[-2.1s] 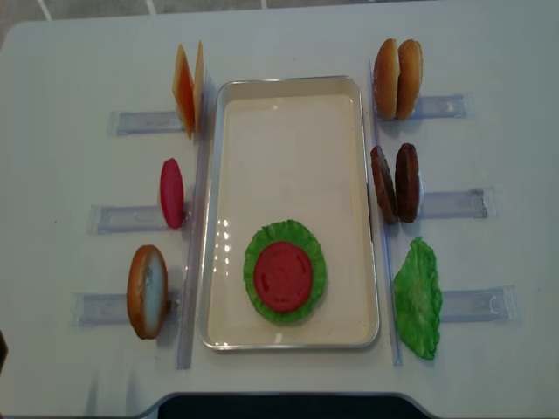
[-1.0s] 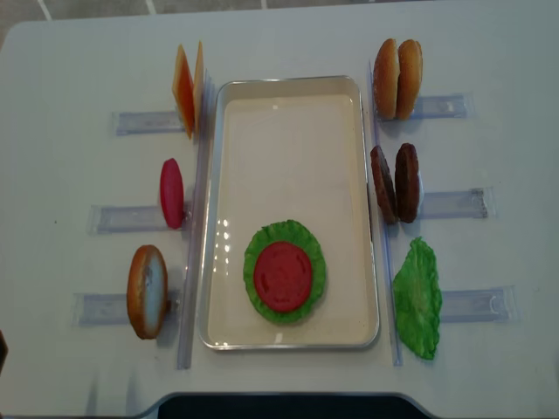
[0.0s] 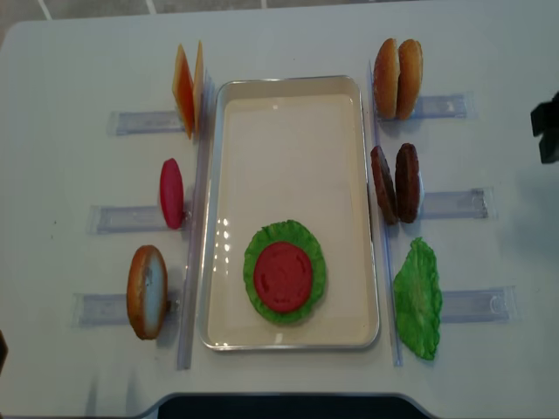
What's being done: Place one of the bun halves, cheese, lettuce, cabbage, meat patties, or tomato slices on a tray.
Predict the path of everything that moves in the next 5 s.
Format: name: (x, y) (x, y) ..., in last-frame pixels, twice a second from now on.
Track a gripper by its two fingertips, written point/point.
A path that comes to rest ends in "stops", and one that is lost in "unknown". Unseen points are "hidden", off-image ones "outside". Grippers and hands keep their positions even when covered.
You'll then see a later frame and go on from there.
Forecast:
brown meat patty: (383, 185) (383, 185) (383, 185) (383, 185) (383, 185) (383, 185) (383, 185) (384, 185) (386, 179) (380, 148) (354, 165)
right black gripper: (544, 162)/(557, 166) (520, 114)/(557, 119) (420, 130)/(472, 135) (349, 158)/(402, 160) (348, 170)/(398, 170) (350, 182)/(397, 180) (354, 193)/(396, 188) (370, 197)/(395, 192) (379, 188)/(393, 186) (377, 153)/(391, 152) (349, 164)/(360, 165)

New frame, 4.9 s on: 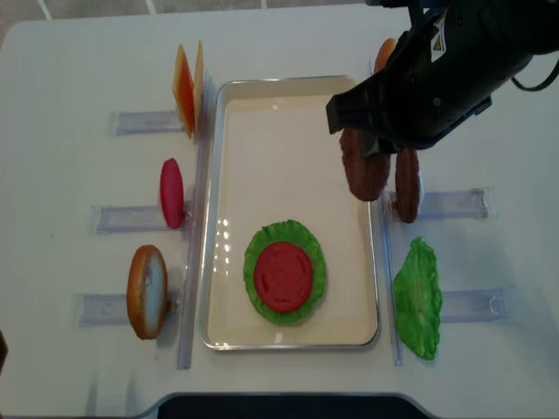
brown meat patty: (364, 155) (299, 220) (280, 246) (278, 251) (277, 257) (277, 267) (280, 267) (281, 267) stops
right black gripper: (359, 152)/(370, 155) (299, 226)/(303, 219) (285, 251)/(285, 245) (283, 254)/(282, 248) (282, 260)/(280, 254) (281, 269)/(279, 263) (284, 271)/(281, 264) (293, 262)/(281, 251) (332, 221)/(321, 211) (456, 206)/(449, 189) (553, 218)/(541, 198)

